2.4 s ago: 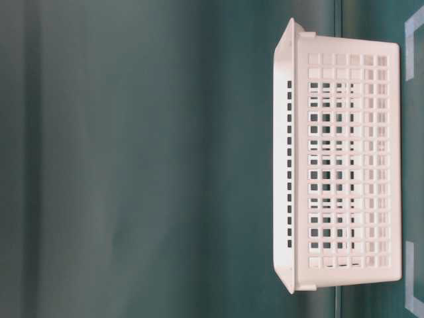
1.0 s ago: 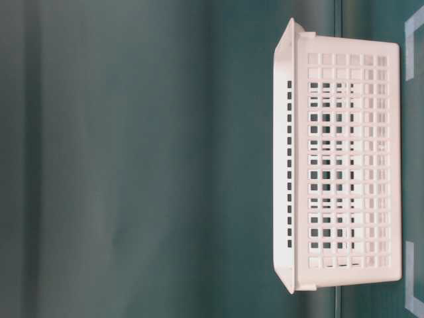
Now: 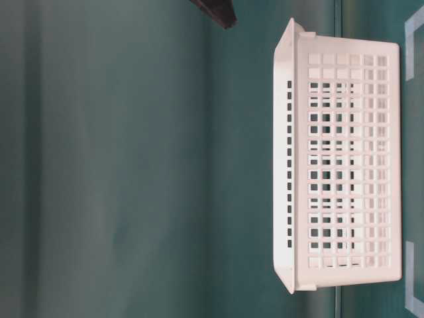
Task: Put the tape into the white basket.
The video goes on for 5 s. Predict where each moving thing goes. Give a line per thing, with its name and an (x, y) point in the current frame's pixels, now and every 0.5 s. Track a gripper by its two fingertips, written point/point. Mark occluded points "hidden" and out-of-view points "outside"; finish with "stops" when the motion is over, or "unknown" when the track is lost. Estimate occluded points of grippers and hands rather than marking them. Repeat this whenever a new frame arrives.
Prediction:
robot's right gripper: outside/(228, 19) (249, 8)/(249, 39) (317, 49)/(301, 73) (378, 86)/(347, 105) (422, 119)/(379, 132) outside/(407, 151) outside outside outside outside outside

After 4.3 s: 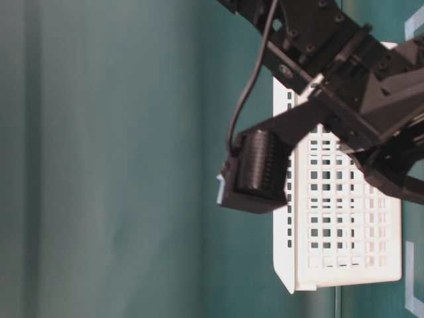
teal tape roll: hidden hidden hidden hidden hidden hidden hidden (278, 183) (270, 162) (263, 141) (254, 127)
robot's right gripper: outside outside outside outside outside (393, 213)/(356, 215) (345, 197)/(317, 202) (267, 190)/(256, 187) (251, 169)/(244, 159) (253, 149)/(247, 135) (254, 135)/(248, 120)

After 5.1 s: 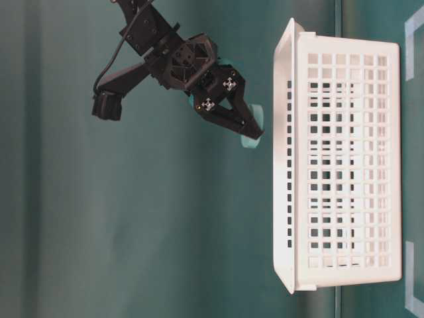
teal tape roll: (252, 126) (260, 123) (355, 119) (378, 118) stops
robot's right gripper: (250, 136)/(245, 121) (254, 136)/(249, 120) (263, 135)/(254, 115) (241, 144)/(234, 131) (281, 124)/(265, 127) (281, 79)/(264, 98) (260, 14)/(248, 47) outside outside outside outside

